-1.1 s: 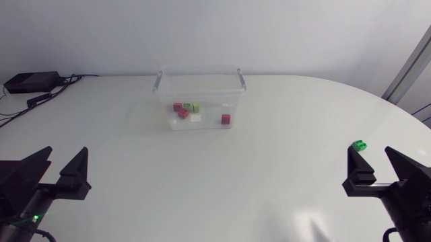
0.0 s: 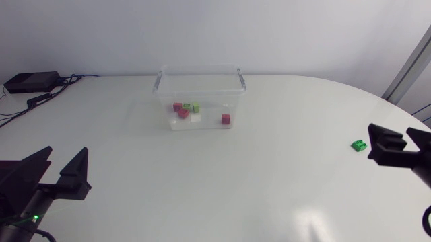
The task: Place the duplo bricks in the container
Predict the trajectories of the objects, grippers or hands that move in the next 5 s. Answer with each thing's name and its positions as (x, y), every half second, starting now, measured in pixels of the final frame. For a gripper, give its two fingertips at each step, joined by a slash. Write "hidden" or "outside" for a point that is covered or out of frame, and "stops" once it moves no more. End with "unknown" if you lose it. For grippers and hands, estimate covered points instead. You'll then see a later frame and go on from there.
green duplo brick: (359, 145) (359, 145) (359, 145) (359, 145) (357, 144) (356, 143) (296, 83) (218, 109) (200, 111) stops
robot's right gripper: (363, 129)/(403, 134) (360, 127)/(392, 137) (351, 134)/(378, 143) (343, 140)/(367, 152) (347, 145)/(357, 151) (346, 142)/(353, 147) (289, 90)/(298, 92) (249, 63)/(272, 66) (300, 59)/(332, 66) (330, 106)/(369, 106) (341, 131)/(380, 131)

